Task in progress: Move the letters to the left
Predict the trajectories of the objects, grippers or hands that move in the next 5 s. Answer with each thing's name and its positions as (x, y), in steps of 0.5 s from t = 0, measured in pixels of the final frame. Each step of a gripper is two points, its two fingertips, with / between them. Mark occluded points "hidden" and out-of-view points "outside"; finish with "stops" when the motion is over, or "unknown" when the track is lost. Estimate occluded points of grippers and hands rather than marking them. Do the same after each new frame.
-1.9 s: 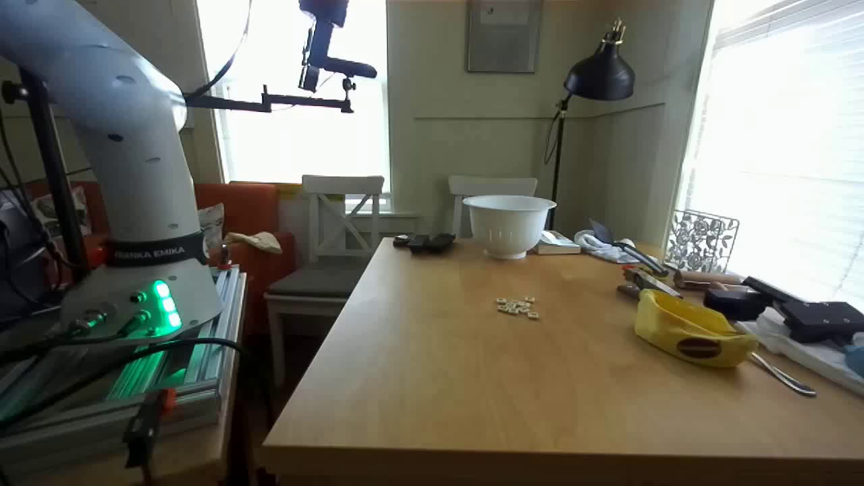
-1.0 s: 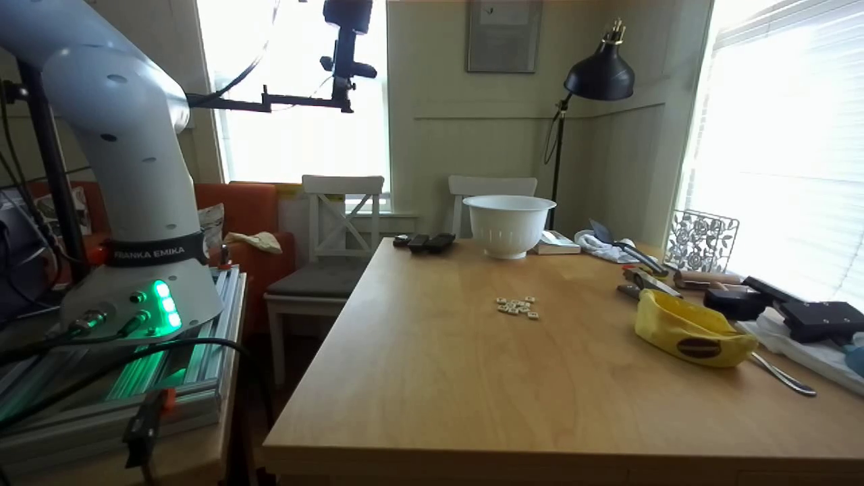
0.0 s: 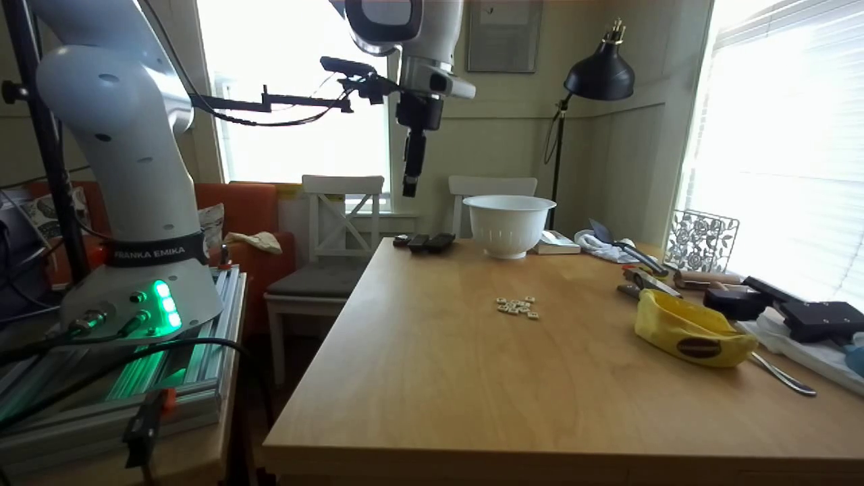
gripper: (411, 196)/(411, 186) (417, 196)/(417, 186) (444, 220)/(443, 208) (464, 242)/(459, 228) (480, 255)/(472, 241) (487, 269)/(477, 254) (488, 281)/(479, 269) (496, 288)/(492, 284) (498, 290)/(497, 290) stops

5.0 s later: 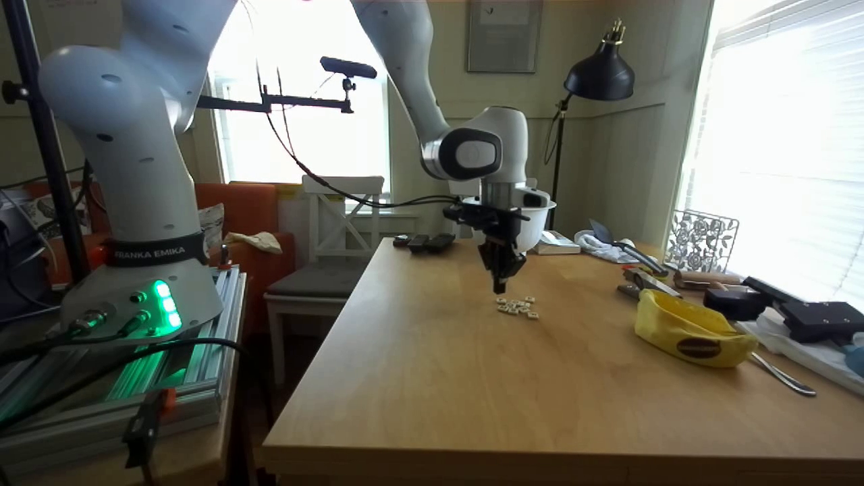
cream letter tile: (501, 301) (501, 301) (501, 301) hidden hidden hidden (490, 297) (488, 296) stops
gripper: (501, 292)/(500, 292) (502, 293)/(502, 293) (501, 295)/(501, 295) (501, 301)/(500, 301) (500, 301)/(500, 301) (497, 300)/(496, 300) (487, 297)/(487, 297) (483, 295)/(483, 295) (480, 293)/(479, 293) (476, 288)/(476, 288) (487, 276)/(487, 276)

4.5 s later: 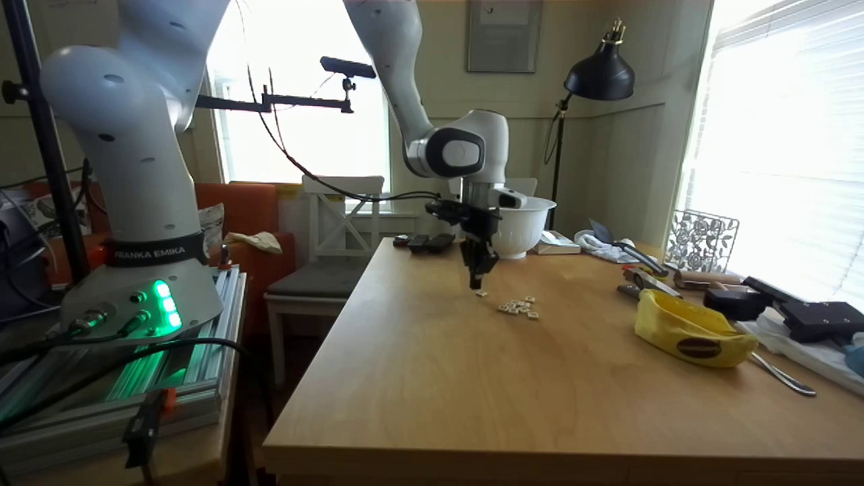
gripper: (476, 288)/(476, 288) (488, 275)/(488, 275) (508, 275)/(508, 275) (517, 291)/(517, 291) (523, 298)/(523, 298) (527, 302)/(527, 302) (532, 302)/(532, 302) (529, 299)/(529, 298) (526, 297)/(526, 296) (524, 296)/(524, 295) (514, 296)/(514, 296)

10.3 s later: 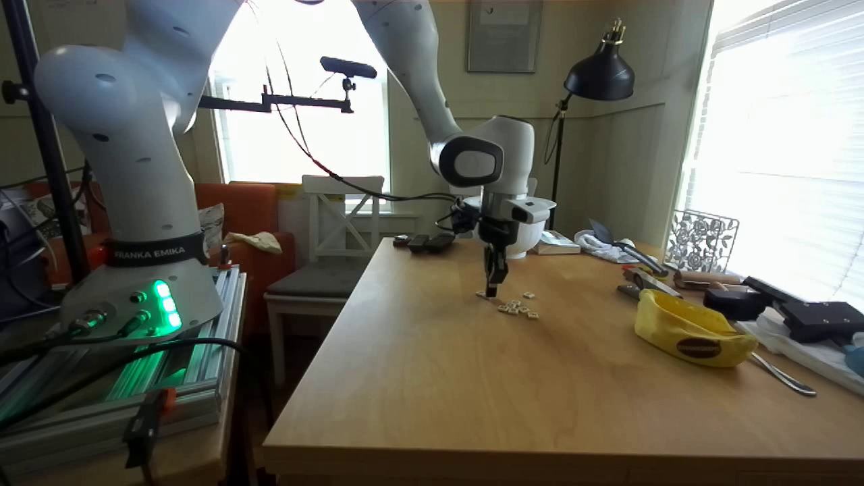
gripper: (491, 295)/(491, 295) (493, 293)/(493, 293) (494, 293)/(494, 293) (503, 289)/(503, 289) (510, 292)/(510, 292) (514, 294)/(514, 294) (519, 300)/(519, 299) (522, 300)/(522, 300) (522, 298)/(522, 297) (520, 294)/(520, 294) (516, 293)/(516, 293)

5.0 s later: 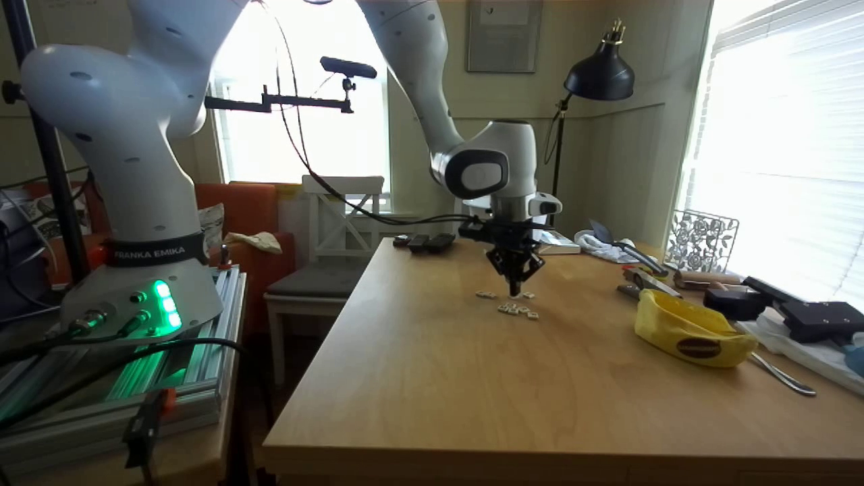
cream letter tile: (516, 298) (510, 298) (503, 298) (500, 298) stops
gripper: (516, 293)/(516, 293) (511, 294)/(511, 294) (505, 294)/(504, 294) (500, 294)/(500, 294) (500, 294)/(500, 294) (500, 294)/(499, 294) (495, 295)/(495, 295) (499, 291)/(498, 291) (500, 289)/(500, 289) (497, 290)/(496, 290) (492, 290)/(492, 290)

